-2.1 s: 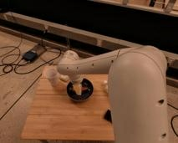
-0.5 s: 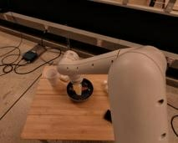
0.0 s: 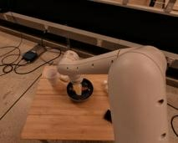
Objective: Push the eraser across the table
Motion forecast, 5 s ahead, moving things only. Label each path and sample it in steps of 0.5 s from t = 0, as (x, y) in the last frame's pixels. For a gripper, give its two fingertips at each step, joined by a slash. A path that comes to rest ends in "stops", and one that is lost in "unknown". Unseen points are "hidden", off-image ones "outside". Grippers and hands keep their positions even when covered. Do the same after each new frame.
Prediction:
robot's right gripper: (83, 80)/(81, 97) (84, 80)/(81, 97) (90, 83)/(88, 100) (104, 88)/(100, 105) (116, 93)/(109, 108) (128, 100)/(118, 113) (136, 102)/(125, 114) (138, 102)/(129, 117) (137, 104)/(131, 120) (135, 105)/(130, 122) (130, 106)/(125, 123)

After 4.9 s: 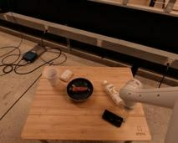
black eraser: (113, 118) (107, 118) (100, 117) (100, 117) (99, 117) (99, 117) (99, 117) (99, 118) (96, 119) (94, 123) (93, 123)
white bottle: (113, 93) (111, 93) (109, 93) stops
robot's right gripper: (131, 105)/(126, 122) (124, 103)/(120, 121) (116, 102)/(113, 119) (116, 102)/(113, 120) (122, 104)/(118, 121) (118, 113)/(117, 119) (113, 114)/(112, 119) (106, 113)/(106, 118) (101, 114)/(101, 118) (97, 117)/(98, 121) (97, 113)/(97, 118)

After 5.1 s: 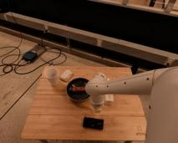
black eraser: (93, 123) (93, 123) (93, 123) (93, 123) (93, 123) (93, 123) (89, 124) (82, 124) (75, 124) (68, 126) (59, 128)
robot's right gripper: (98, 112)/(98, 117) (98, 112)/(99, 116) (98, 112)/(99, 116) (104, 115)/(105, 120) (109, 120)/(110, 125) (108, 125)/(109, 130) (102, 127)/(103, 132) (94, 126)/(95, 131) (88, 126)/(89, 131) (81, 127)/(82, 131) (73, 131)/(75, 135)

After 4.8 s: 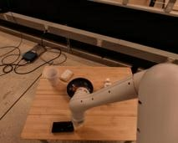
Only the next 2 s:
black eraser: (63, 127) (54, 129) (52, 129) (50, 128) (50, 128)
robot's right gripper: (76, 129)/(78, 133) (68, 134)/(70, 139) (61, 139)/outside (56, 137)/(59, 141) (52, 132)/(55, 136)

